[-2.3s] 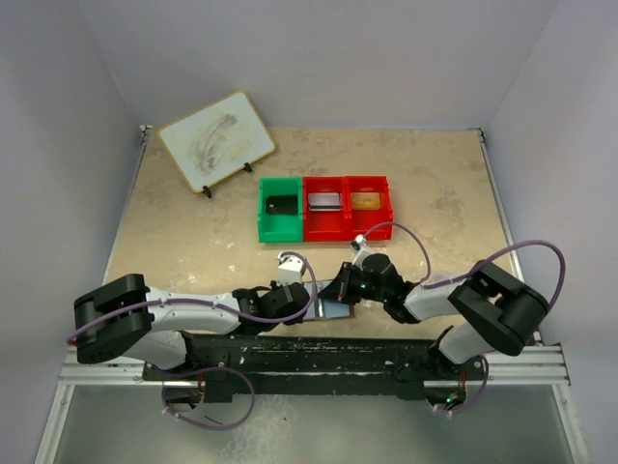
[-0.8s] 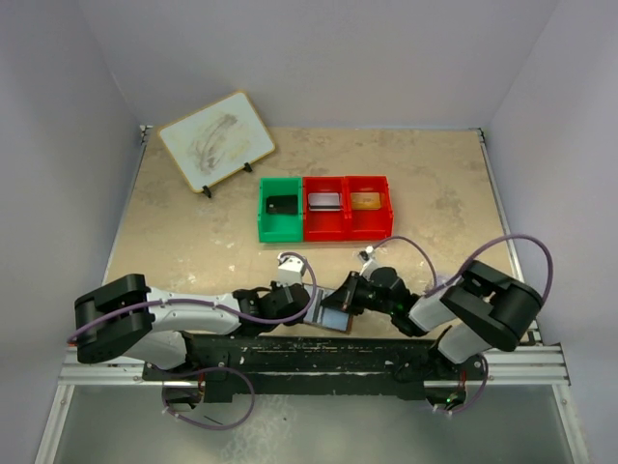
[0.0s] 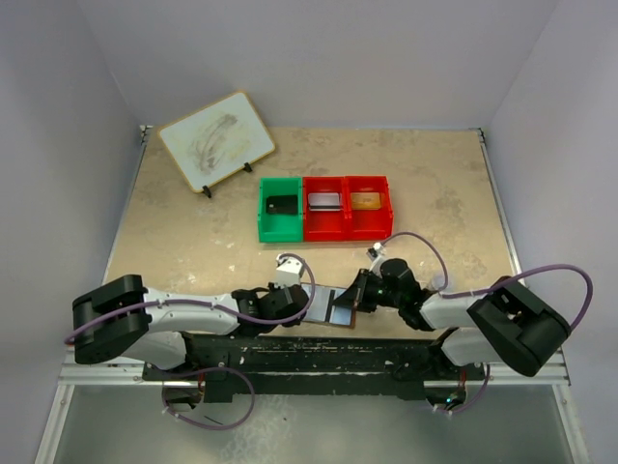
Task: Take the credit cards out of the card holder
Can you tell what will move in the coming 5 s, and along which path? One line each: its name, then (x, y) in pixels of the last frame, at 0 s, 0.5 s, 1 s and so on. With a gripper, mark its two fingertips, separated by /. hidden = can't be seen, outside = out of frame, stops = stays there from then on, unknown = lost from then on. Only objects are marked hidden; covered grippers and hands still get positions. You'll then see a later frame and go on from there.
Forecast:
silver card with black stripe: (323, 304) (323, 304) (323, 304) (324, 304) (324, 304) (325, 304) (326, 304) (330, 303) (336, 300) (340, 298) (344, 277)
robot's left gripper: (296, 307)/(298, 308) (306, 302)/(310, 303) (312, 305)/(316, 306) (315, 306)/(316, 306) (314, 306)/(316, 306) (314, 306)/(315, 306) (302, 305)/(307, 306) (299, 303)/(305, 304) (323, 297)/(328, 298) (320, 295)/(326, 296) (276, 278)/(296, 279)
robot's right gripper: (334, 302)/(334, 302) (331, 299)/(331, 299) (331, 298)/(331, 298) (329, 297)/(332, 298) (327, 297)/(329, 298) (325, 301)/(326, 301) (327, 304)/(327, 304) (332, 301)/(332, 301) (340, 300)/(340, 300) (342, 298)/(342, 298) (347, 277)/(347, 277)

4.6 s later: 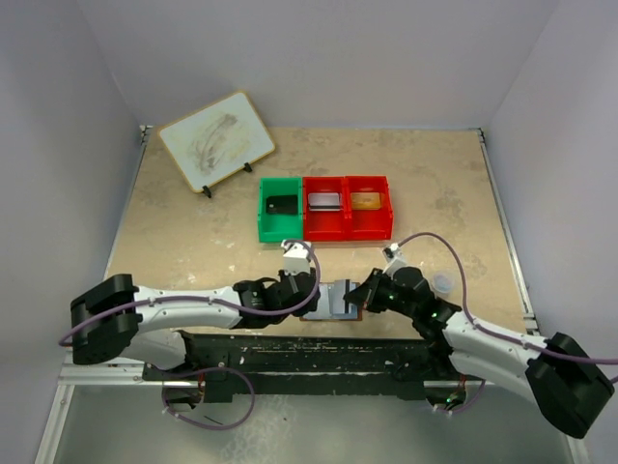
silver card with black stripe: (341, 297) (345, 269) (334, 267) (327, 232) (321, 203) hidden hidden hidden hidden hidden hidden
robot's left gripper: (312, 292)/(319, 293) (257, 268)/(281, 268) (215, 248)/(243, 243) (199, 240)/(228, 233) (192, 241)/(221, 235) (192, 242)/(222, 236) (193, 242)/(224, 237) (194, 242)/(224, 237) (183, 241)/(214, 233) stops
robot's right gripper: (344, 296)/(344, 296) (347, 269)/(347, 269) (338, 266)/(338, 266) (330, 233)/(330, 233) (327, 203)/(327, 203) (326, 205)/(326, 205) (326, 206)/(326, 206) (327, 199)/(327, 199) (326, 196)/(326, 196) (326, 196)/(326, 196) (328, 202)/(330, 194)

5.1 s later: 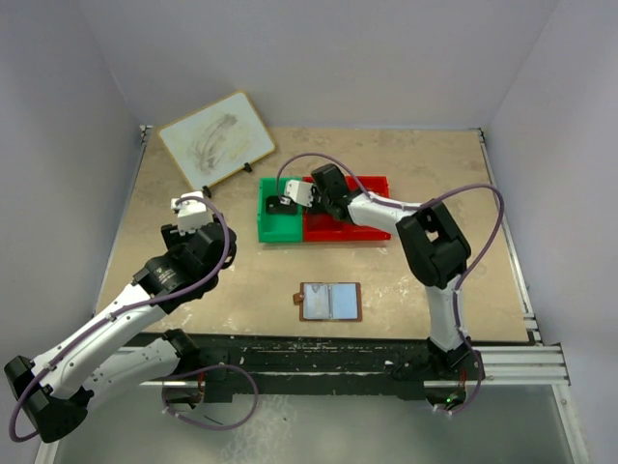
robot's right gripper: (328, 203)/(329, 195) (318, 191)/(321, 185) (318, 212)/(318, 212) (325, 211)/(325, 211) (325, 204)/(326, 204) (321, 207)/(323, 207) (321, 209)/(324, 208) (320, 210)/(323, 209) (319, 203)/(321, 203) (320, 196)/(323, 196) (348, 158)/(384, 156)

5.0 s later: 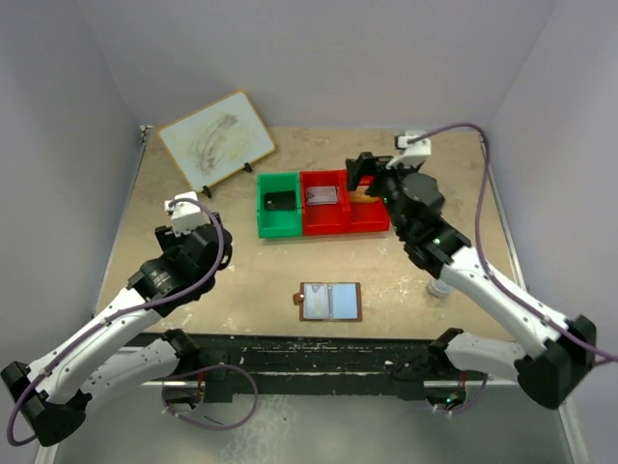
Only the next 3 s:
robot's left gripper: (182, 241)/(214, 232) (168, 240)/(199, 226) (128, 219)/(160, 196) (113, 219)/(145, 194) stops
robot's right gripper: (350, 158)/(385, 156) (402, 192)/(438, 195) (458, 170)/(502, 173) (432, 193)/(473, 197) (435, 197)/(474, 203) (434, 201)/(473, 208) (441, 199)/(480, 208)

